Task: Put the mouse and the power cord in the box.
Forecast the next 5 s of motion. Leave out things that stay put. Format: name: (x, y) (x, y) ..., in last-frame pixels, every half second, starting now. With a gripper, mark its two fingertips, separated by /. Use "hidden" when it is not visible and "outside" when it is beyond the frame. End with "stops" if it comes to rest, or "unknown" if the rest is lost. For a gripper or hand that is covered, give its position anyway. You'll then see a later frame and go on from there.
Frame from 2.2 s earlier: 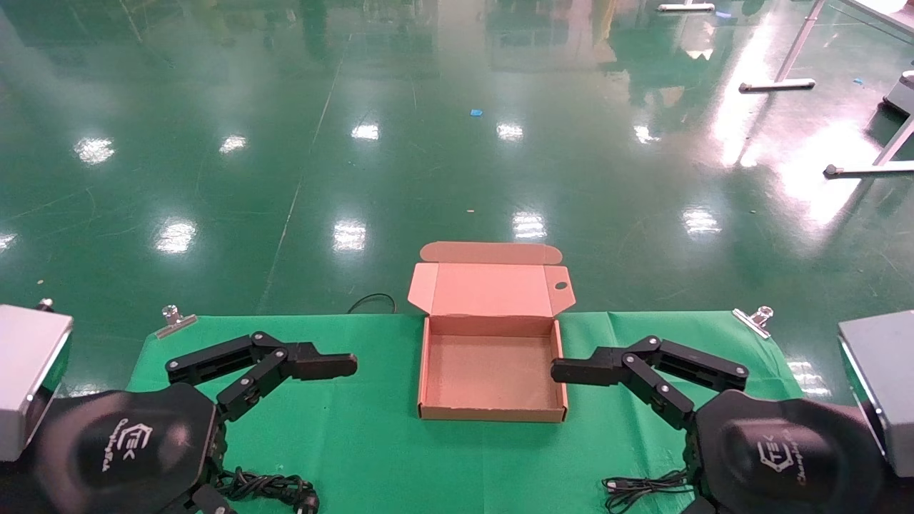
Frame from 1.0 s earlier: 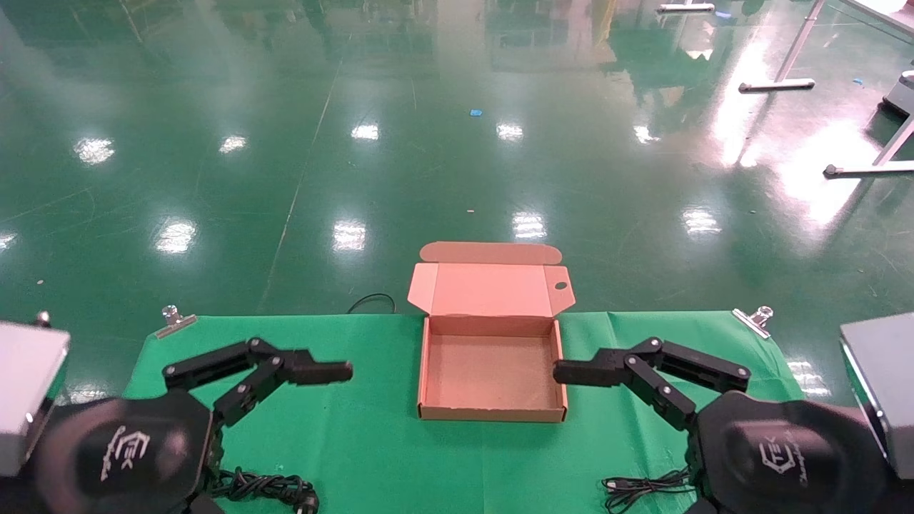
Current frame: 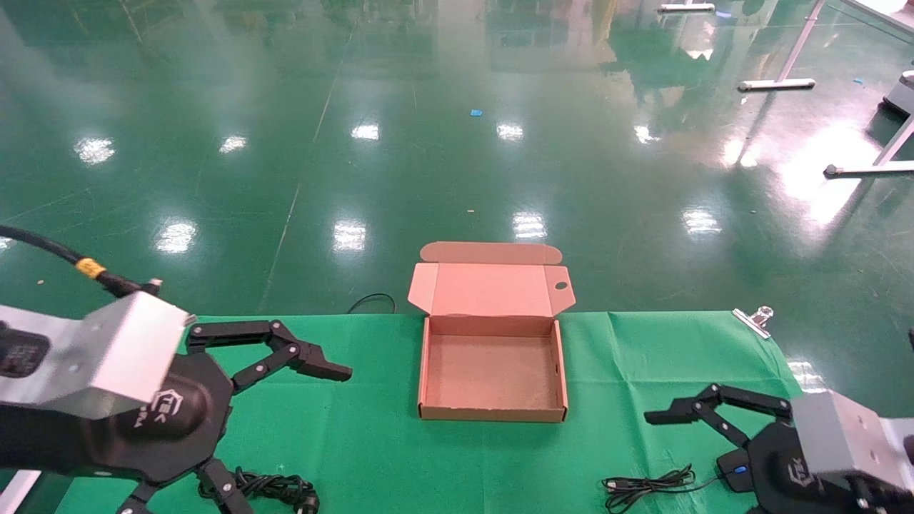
robot's left gripper: outside/(378, 431) outside/(349, 482) outside/(333, 496) outside/(330, 497) outside/(327, 491) outside/(318, 489) outside/(319, 495) outside/(307, 485) outside/(292, 474) outside/(282, 465) (246, 504)/(273, 447)
robot's right gripper: outside/(646, 449) outside/(653, 453) outside/(674, 451) outside/(698, 450) outside/(709, 439) (717, 486)/(697, 417) (693, 481)/(673, 418) (682, 484)/(662, 424) (684, 499)/(661, 438) (691, 513)/(667, 452) (685, 510)/(661, 450)

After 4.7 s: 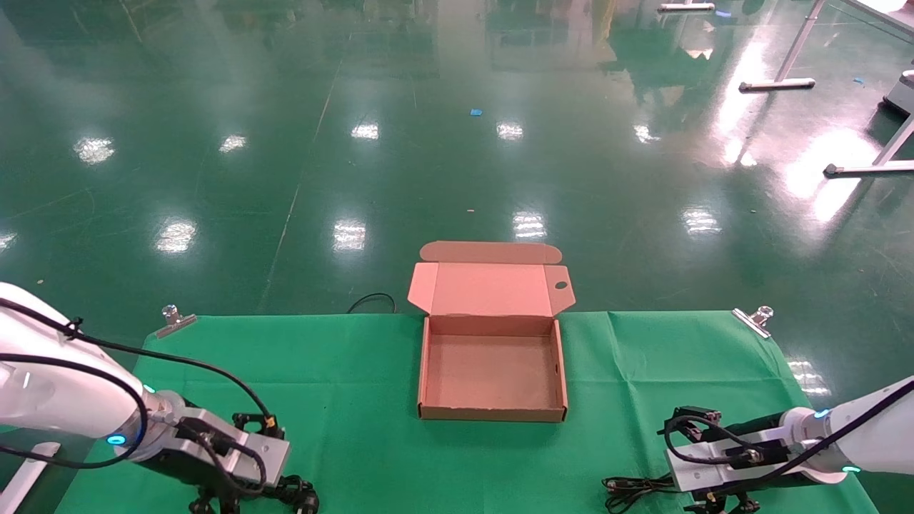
black wired mouse: (753, 467) (753, 467) (753, 467) (753, 467) (753, 467) (753, 467) (756, 465) (725, 422) (636, 326) (536, 301) (517, 361)
bundled black power cord: (261, 491) (261, 491) (261, 491) (261, 491) (261, 491) (261, 492) (268, 494) (307, 465) (373, 387) (418, 284) (398, 248)
robot's left gripper: outside/(278, 456) (242, 508)/(269, 450) outside/(266, 458) outside/(267, 458) (247, 509)/(266, 466) (254, 498)/(263, 477) (262, 499)/(267, 486) (305, 485)/(307, 472) (370, 392)/(369, 380) (408, 300)/(405, 289) (396, 266)/(393, 255)
robot's right gripper: (689, 512)/(665, 452) (682, 509)/(659, 449) (683, 508)/(659, 448) (684, 508)/(661, 450) (678, 501)/(661, 457) (670, 489)/(662, 469) (670, 474)/(668, 469) (684, 407)/(683, 404) (631, 310)/(630, 307) (536, 291)/(536, 288) (504, 330)/(504, 327)

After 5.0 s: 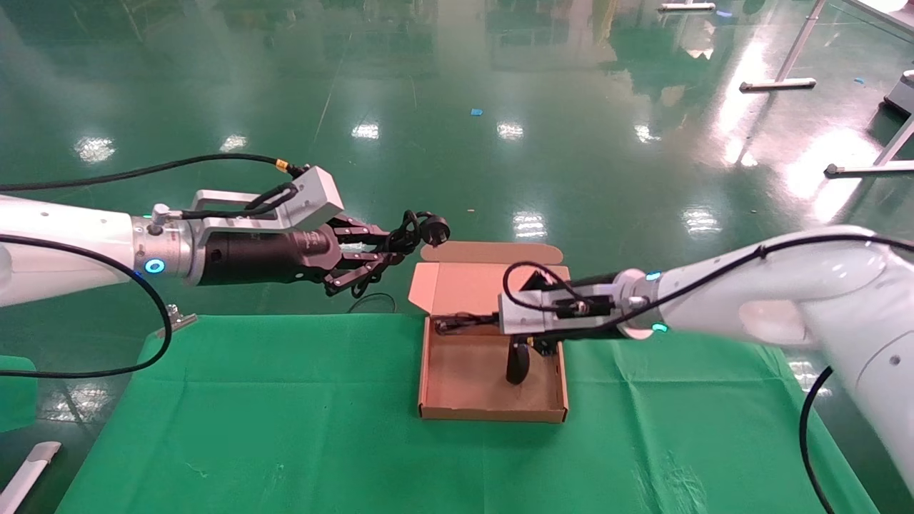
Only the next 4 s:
bundled black power cord: (398, 248) (417, 268) (450, 294) (488, 326) (501, 360) (490, 373) (489, 382) stops
robot's left gripper: (396, 266)/(393, 255) (408, 279)/(405, 268) (442, 301)/(441, 289) (480, 329)/(480, 317) (492, 361)/(492, 350) (488, 371)/(488, 359) (494, 388)/(492, 366) (507, 419)/(495, 373) (487, 422)/(467, 357)
robot's right gripper: (504, 330)/(504, 327) (520, 352)/(520, 350) (535, 346)/(535, 340) (595, 306)/(593, 283) (664, 301)/(662, 254) (672, 310)/(670, 254) (646, 319)/(647, 262) (581, 340)/(592, 280) (547, 363)/(564, 294)

